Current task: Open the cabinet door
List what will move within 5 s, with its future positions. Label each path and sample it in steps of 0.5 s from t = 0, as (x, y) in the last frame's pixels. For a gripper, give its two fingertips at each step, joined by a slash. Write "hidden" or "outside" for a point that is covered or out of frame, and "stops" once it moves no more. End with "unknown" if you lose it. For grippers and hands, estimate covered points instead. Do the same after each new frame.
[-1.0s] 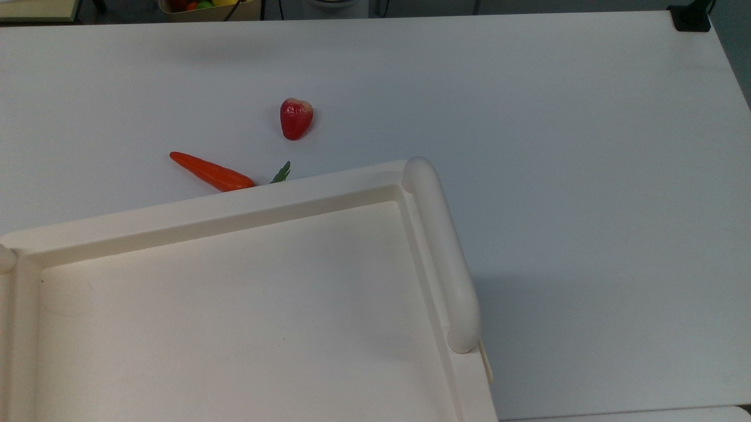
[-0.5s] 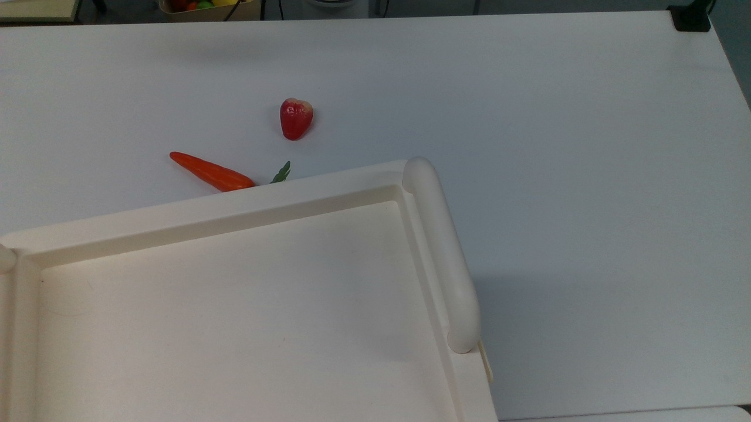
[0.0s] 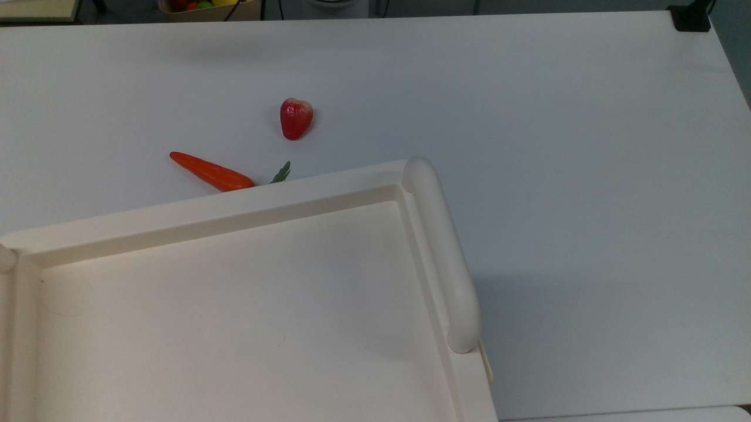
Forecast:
cream plastic cabinet: (243, 319) (243, 319) (243, 319) (243, 319) (243, 319) (243, 319) (243, 319) (244, 325) (247, 335) (248, 332) (248, 324)
gripper: outside outside outside (126, 10)/(193, 13) (202, 60)/(273, 56) (242, 102)/(318, 101) (295, 162)/(375, 156) (338, 223)/(401, 217) (357, 235)/(373, 234) (357, 235)/(373, 234) (346, 196)/(361, 195)

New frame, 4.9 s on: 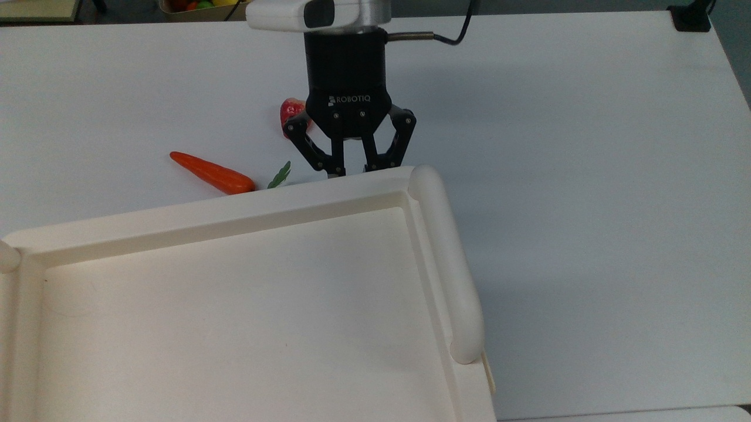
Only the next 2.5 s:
cream cabinet door: hidden (249, 191) (202, 157) (159, 147) (127, 144) (113, 147)
gripper: (350, 207)/(366, 205) (319, 154)/(334, 152) (226, 79)/(273, 74) (198, 34)/(264, 30) (187, 26)/(252, 30) (180, 24)/(245, 28)

